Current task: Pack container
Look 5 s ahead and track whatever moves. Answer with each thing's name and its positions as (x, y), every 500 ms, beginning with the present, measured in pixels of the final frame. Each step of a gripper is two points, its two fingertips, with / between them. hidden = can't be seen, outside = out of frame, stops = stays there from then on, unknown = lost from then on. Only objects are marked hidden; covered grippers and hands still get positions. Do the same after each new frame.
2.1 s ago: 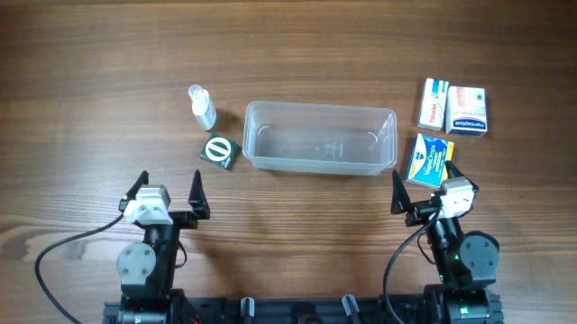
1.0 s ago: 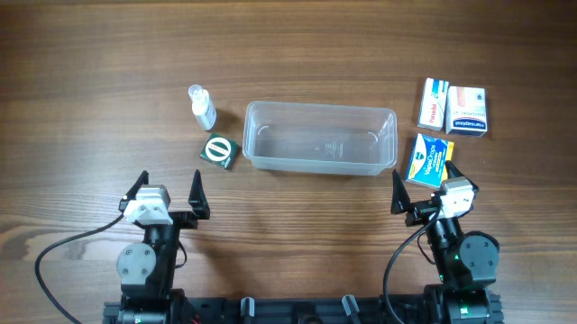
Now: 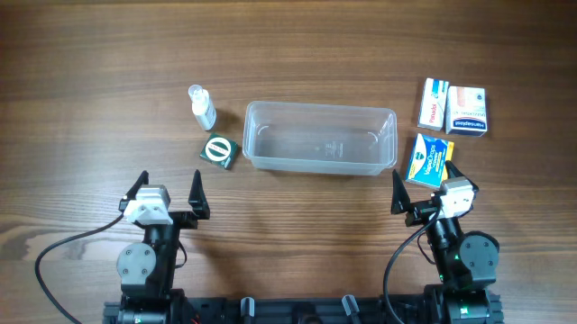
blue and yellow VapoDrops box: (430, 161) (430, 161) (430, 161) (430, 161) (430, 161) (430, 161) (430, 161) (430, 161) (431, 163) (423, 146) (409, 116)
robot's right gripper: (397, 171)/(445, 163) (397, 171)/(445, 163) (390, 174)/(435, 163) (419, 142)/(472, 140) (408, 129)/(458, 128) (420, 148)/(462, 162) (417, 144)/(458, 156) (410, 156)/(450, 166) (414, 155)/(446, 162) (423, 151)/(455, 159) (388, 108)/(424, 109)

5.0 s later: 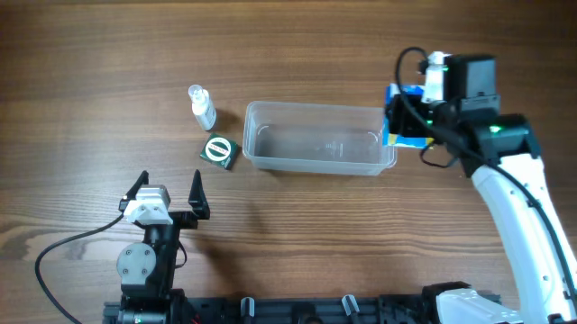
blue and yellow VapoDrops box: (409, 116) (357, 129) (361, 137) (366, 141) (363, 146) (360, 148) stops
robot's right gripper: (388, 108)/(424, 109) (337, 123)/(370, 122) (344, 131)/(377, 131) (350, 133)/(384, 133) (347, 134)/(388, 134) (345, 135)/(371, 135) (331, 136)/(334, 136) (329, 149)/(332, 149) (336, 149)/(339, 149) (333, 149)/(342, 149) (378, 97)/(398, 100)

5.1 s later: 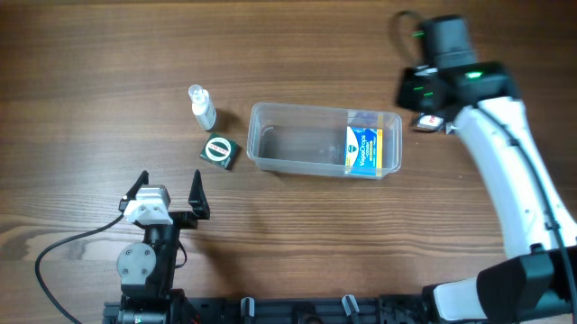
white and navy Hansaplast box: (466, 111) (466, 111) (466, 111) (466, 111) (466, 111) (466, 111) (467, 111) (422, 116) (367, 122) (321, 126) (323, 133)
robot's right gripper: (414, 92)/(436, 98) (455, 88)/(501, 98) (457, 102)/(502, 107) (454, 102)/(497, 102) (451, 106)/(493, 105) (448, 112)/(487, 110) (452, 113)/(481, 113) (464, 80)/(495, 84) (346, 102)/(374, 106) (306, 124)/(336, 126) (308, 136)/(336, 139)

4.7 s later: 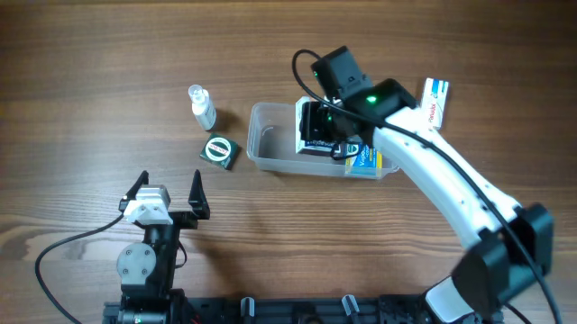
white and navy Hansaplast box: (319, 127) (326, 137) (329, 138) (328, 140) (327, 143) (326, 148) stops
robot's right gripper: (303, 128)/(333, 130) (313, 136)/(342, 139) (316, 137)/(345, 140) (315, 143)/(343, 145) (314, 145)/(342, 147) (312, 144)/(345, 146) (320, 140)/(338, 141) (328, 139)/(330, 139) (332, 143)/(332, 143) (335, 149)/(336, 149) (335, 148)/(336, 148)

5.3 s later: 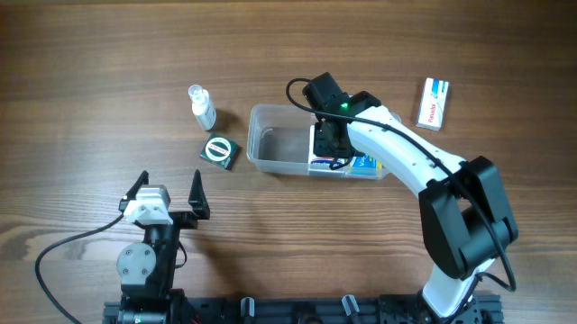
white Panadol box: (433, 103) (433, 103) (433, 103) (433, 103) (433, 103) (433, 103) (433, 103) (432, 104) (439, 86) (372, 117) (355, 131)
robot's right gripper: (335, 149)/(336, 149) (331, 131)/(341, 132) (394, 91)/(441, 103) (467, 89)/(516, 105) (445, 90)/(488, 102) (416, 92)/(455, 100) (416, 103)/(443, 108) (422, 105)/(439, 107) (424, 88)/(444, 86) (356, 130)/(368, 118) (343, 137)/(352, 120)

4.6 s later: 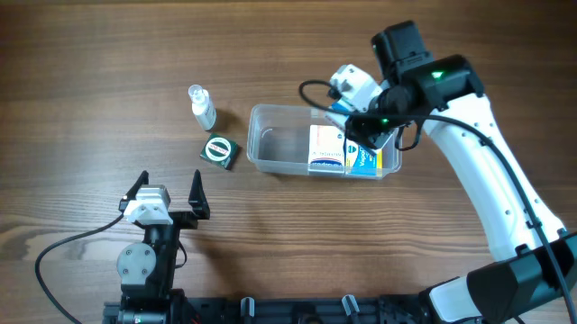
white Panadol box: (359, 123) (354, 132) (348, 140) (345, 138) (349, 141) stops
robot's right gripper: (348, 134)/(359, 120) (342, 140)/(350, 124) (345, 151)/(353, 136) (341, 148)/(348, 130) (339, 146)/(346, 127) (334, 142)/(339, 132) (331, 148)/(337, 139) (331, 148)/(337, 139) (330, 146)/(336, 137) (330, 142)/(339, 127) (395, 95)/(440, 87)

